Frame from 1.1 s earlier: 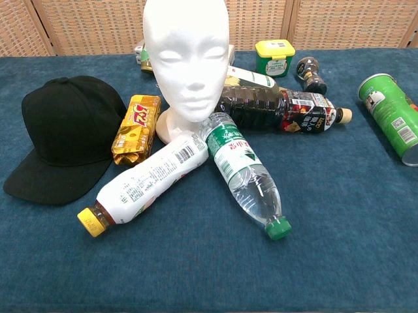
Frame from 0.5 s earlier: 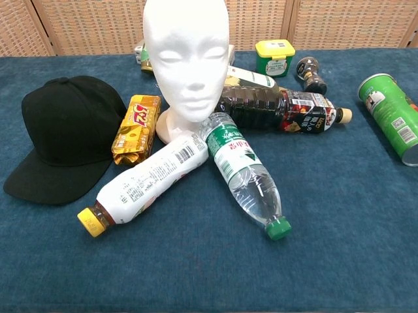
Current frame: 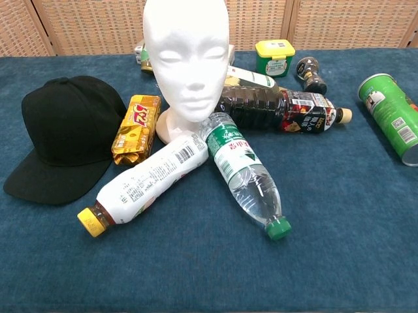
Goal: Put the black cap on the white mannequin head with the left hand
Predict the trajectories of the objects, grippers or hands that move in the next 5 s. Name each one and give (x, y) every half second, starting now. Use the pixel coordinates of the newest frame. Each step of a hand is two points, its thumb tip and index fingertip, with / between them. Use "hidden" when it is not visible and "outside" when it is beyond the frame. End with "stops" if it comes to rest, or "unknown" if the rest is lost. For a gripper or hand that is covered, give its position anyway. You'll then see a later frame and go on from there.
black baseball cap: (67, 138) (67, 138) (67, 138) (67, 139) (67, 139) (68, 138) (73, 123) (84, 94) (92, 78) (78, 66) (62, 39)
left robot hand: outside outside outside (13, 193)/(15, 167) (8, 204)/(12, 177) (17, 204)/(20, 178) (32, 176)/(32, 152) (45, 130)/(40, 107) (56, 104)/(51, 84) (44, 69)/(45, 51) (23, 28)/(29, 13)

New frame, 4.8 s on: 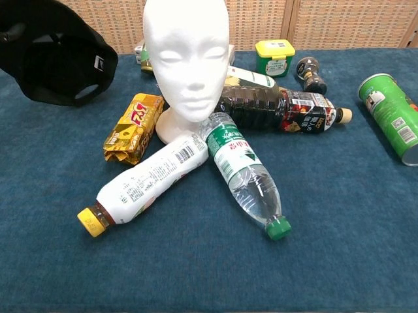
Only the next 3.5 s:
black baseball cap: (56, 52) (72, 20) (105, 1) hidden (183, 0) (180, 0) (178, 5) (174, 10)
left robot hand: (23, 28)/(29, 13) outside outside outside outside (137, 3)/(131, 0) (123, 24)/(123, 3) (122, 48)/(114, 0)

